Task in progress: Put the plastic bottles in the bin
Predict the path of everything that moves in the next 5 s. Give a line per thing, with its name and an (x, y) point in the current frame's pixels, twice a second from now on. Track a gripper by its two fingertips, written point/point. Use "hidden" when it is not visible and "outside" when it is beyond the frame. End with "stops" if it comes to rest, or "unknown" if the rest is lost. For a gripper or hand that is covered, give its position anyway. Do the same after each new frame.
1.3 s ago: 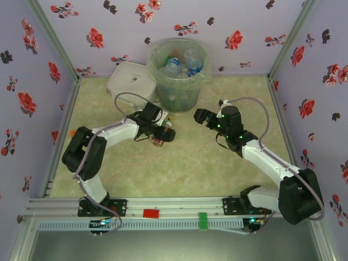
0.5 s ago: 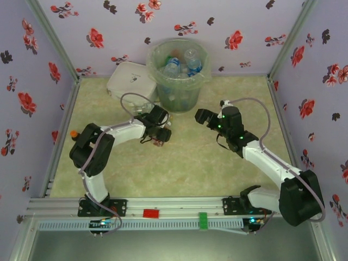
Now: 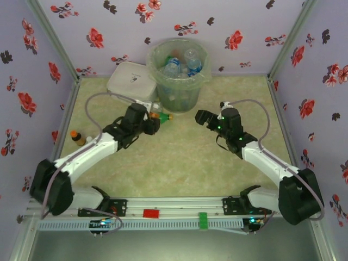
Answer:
amber tea bottle with white cap: (148, 121) (154, 96) (161, 72) (165, 53) (163, 56) (161, 59) stops
robot's left gripper: (147, 119)/(157, 121) (141, 68)/(152, 70) (158, 46)/(168, 50) (156, 49)/(172, 55) (148, 56)/(167, 63) (139, 97)/(156, 101) (146, 112)/(161, 116) (147, 116)/(161, 119) (149, 123)/(162, 126) (154, 126)/(162, 128) (147, 127)/(157, 128)
robot's right gripper: (199, 113)/(214, 119) (192, 115)/(206, 120) (196, 119)/(210, 123) (199, 119)/(213, 124) (200, 120)/(214, 126) (200, 119)/(213, 127) (199, 120)/(212, 128) stops

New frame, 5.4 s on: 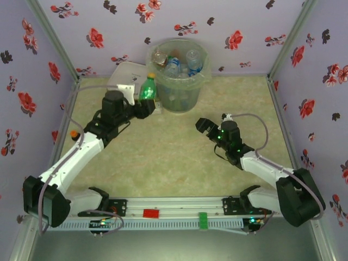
green bottle with yellow cap: (147, 94) (168, 64) (181, 48) (181, 53) stops
clear square bottle with white label: (148, 109) (148, 109) (148, 109) (148, 109) (148, 109) (148, 109) (148, 109) (150, 111) (151, 112) (150, 114) (149, 117)
robot's left gripper: (144, 101)/(154, 101) (162, 64)/(173, 63) (177, 58)/(187, 56) (172, 61)/(190, 56) (160, 56)/(181, 54) (128, 85)/(146, 83) (130, 102)/(143, 99) (133, 105)/(145, 101) (141, 117)/(153, 114) (145, 112)/(159, 112) (149, 114)/(158, 114)
robot's right gripper: (199, 121)/(211, 129) (206, 119)/(218, 126) (209, 121)/(222, 129) (210, 121)/(223, 129) (209, 122)/(222, 130) (206, 121)/(219, 129) (199, 117)/(213, 125) (196, 116)/(210, 124) (195, 115)/(209, 123) (196, 115)/(210, 123) (199, 115)/(213, 123)

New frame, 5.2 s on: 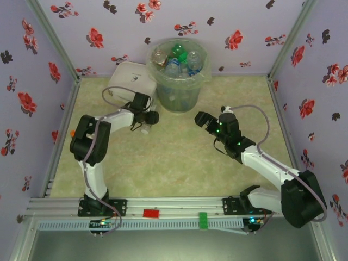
clear square bottle with white label: (149, 119) (157, 93) (164, 67) (172, 61) (179, 59) (184, 59) stops
robot's left gripper: (147, 117)/(156, 118) (138, 108)/(147, 108) (154, 68)/(164, 68) (180, 49)/(189, 47) (179, 54)/(190, 50) (170, 56)/(189, 50) (178, 48)/(200, 46) (183, 54)/(202, 52) (177, 60)/(195, 56) (135, 76)/(156, 75) (94, 119)/(115, 114)
robot's right gripper: (199, 115)/(213, 123) (199, 116)/(213, 123) (202, 116)/(216, 123) (206, 118)/(220, 125) (209, 120)/(223, 127) (210, 120)/(225, 126) (211, 122)/(226, 128) (212, 122)/(228, 128) (215, 122)/(231, 128) (228, 119)/(248, 123) (234, 122)/(253, 126)

